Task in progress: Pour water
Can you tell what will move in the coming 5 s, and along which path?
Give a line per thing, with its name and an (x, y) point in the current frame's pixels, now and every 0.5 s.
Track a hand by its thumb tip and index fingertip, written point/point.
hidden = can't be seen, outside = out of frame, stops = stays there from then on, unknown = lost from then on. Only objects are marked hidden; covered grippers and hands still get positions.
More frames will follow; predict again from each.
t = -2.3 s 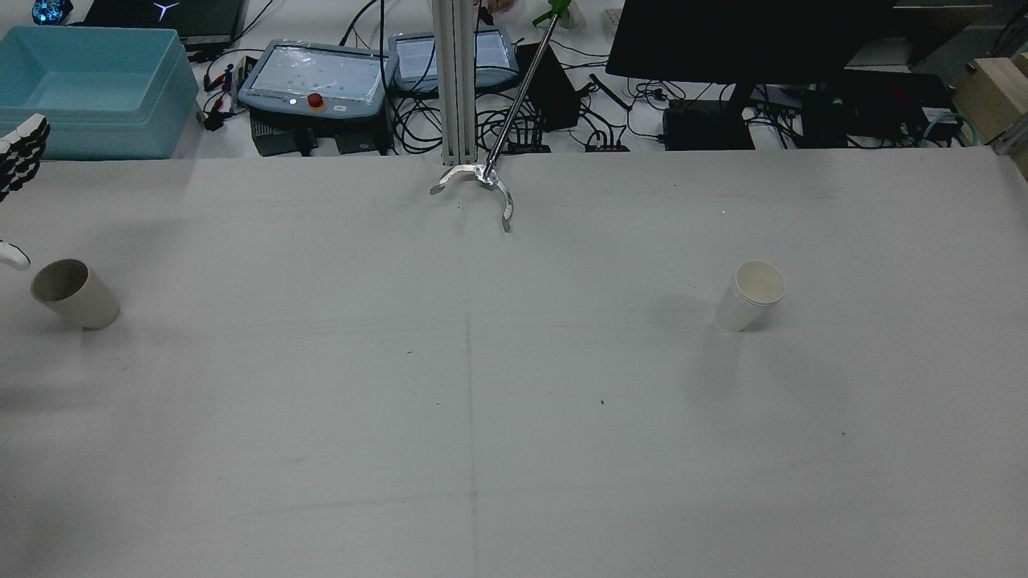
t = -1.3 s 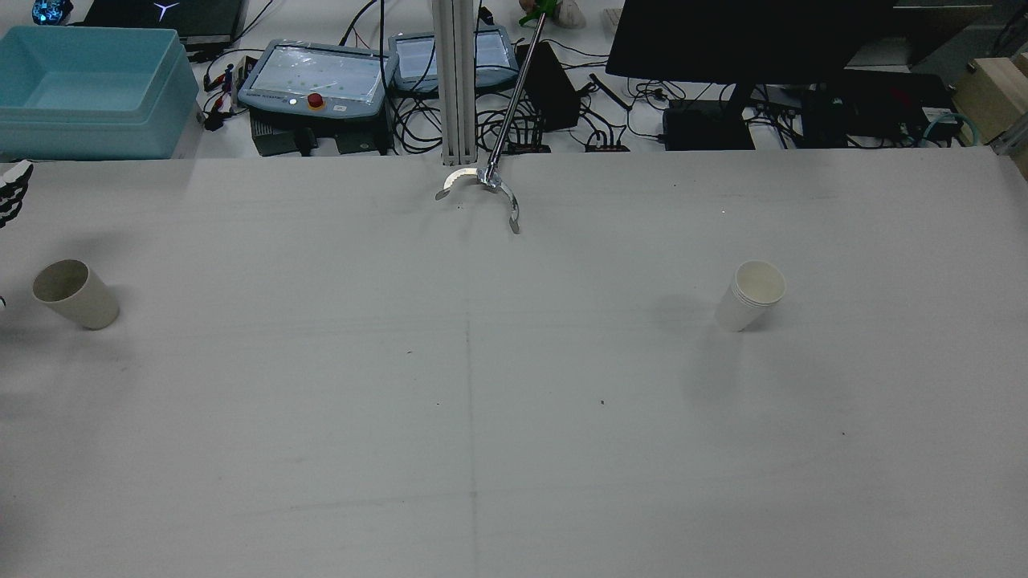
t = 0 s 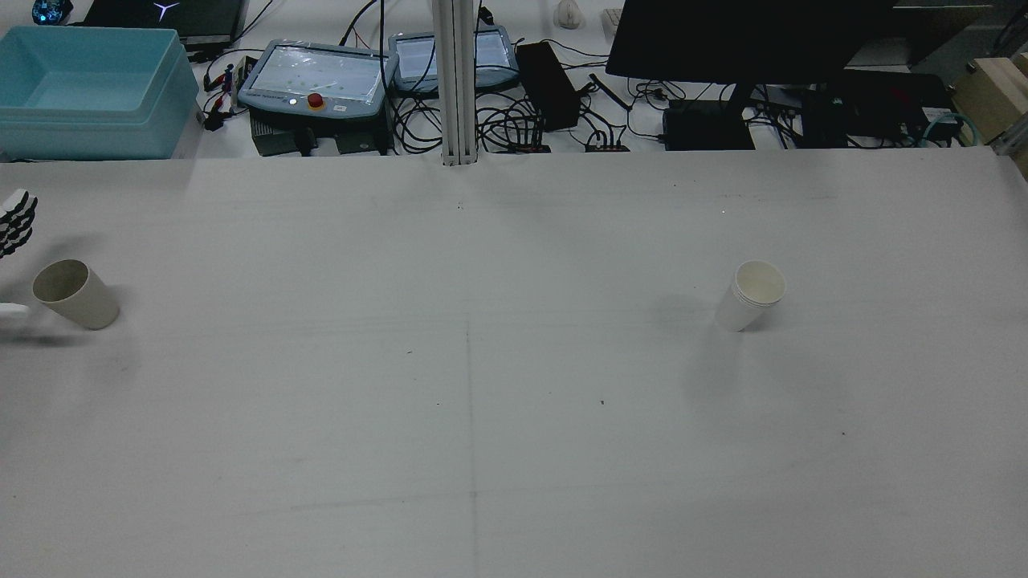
left robot hand: (27, 311)/(26, 193) (48, 342)/(86, 221) (65, 335)/(98, 214) (87, 308)/(97, 209) (72, 324)/(104, 210) (82, 309)/(96, 216) (92, 310)/(104, 219) (97, 309)/(109, 218) (95, 308)/(113, 225) (88, 310)/(121, 240) (85, 311)/(121, 242)

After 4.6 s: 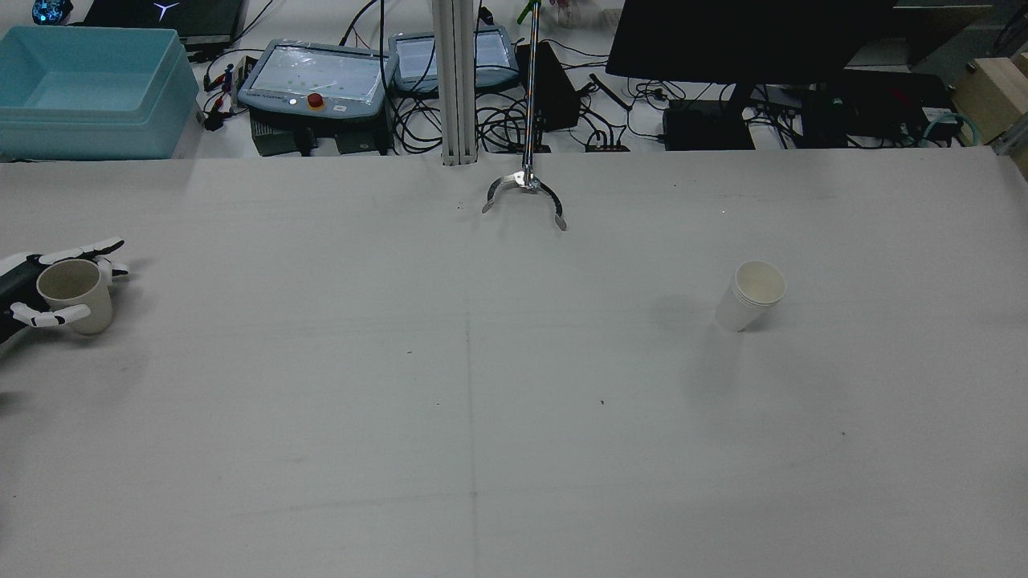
beige paper cup: (75, 295) (66, 302) (36, 277) (6, 252) (2, 227) (2, 207) stops
left robot hand: (87, 310)/(122, 242) (83, 309)/(118, 240) (44, 277)/(81, 208) (5, 244)/(44, 175) (1, 221)/(19, 143) (4, 204)/(11, 117) (12, 204)/(28, 113) (11, 209)/(29, 119) (12, 208)/(29, 118) (13, 204)/(30, 113) (14, 200)/(31, 108)
right robot hand: outside outside outside outside outside outside outside (842, 237)/(864, 149) (822, 270)/(838, 183) (804, 290)/(818, 200) (786, 310)/(798, 218)

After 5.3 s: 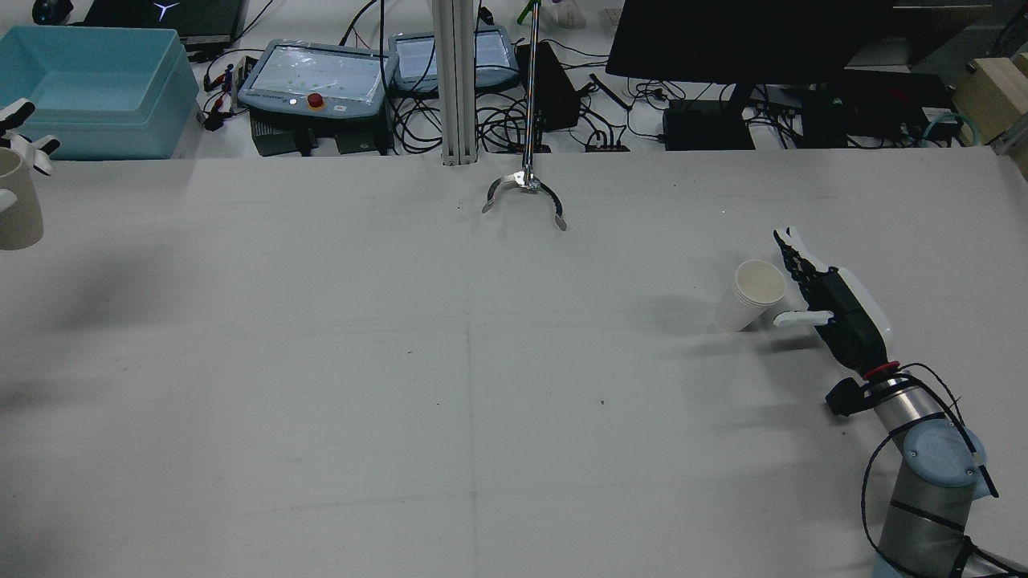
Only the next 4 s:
beige paper cup: (3, 198) (0, 202) (0, 207) (0, 213) (0, 215) (17, 208) (156, 189) (304, 216) (418, 268)
white paper cup: (750, 295) (750, 295) (749, 295) (747, 294) (752, 303) (771, 276) (817, 230) (803, 189) (752, 154)
left robot hand: (14, 198)/(32, 106) (12, 200)/(31, 110) (8, 205)/(27, 116) (3, 210)/(23, 122) (1, 212)/(16, 123) (24, 206)/(46, 118) (173, 193)/(204, 107) (323, 230)/(360, 144) (436, 293)/(478, 207)
right robot hand: (776, 321)/(787, 228) (754, 324)/(769, 229) (740, 325)/(746, 242) (728, 326)/(721, 256) (728, 312)/(731, 267) (744, 279)/(749, 243) (788, 232)/(792, 195) (769, 193)/(780, 147) (712, 163)/(733, 103)

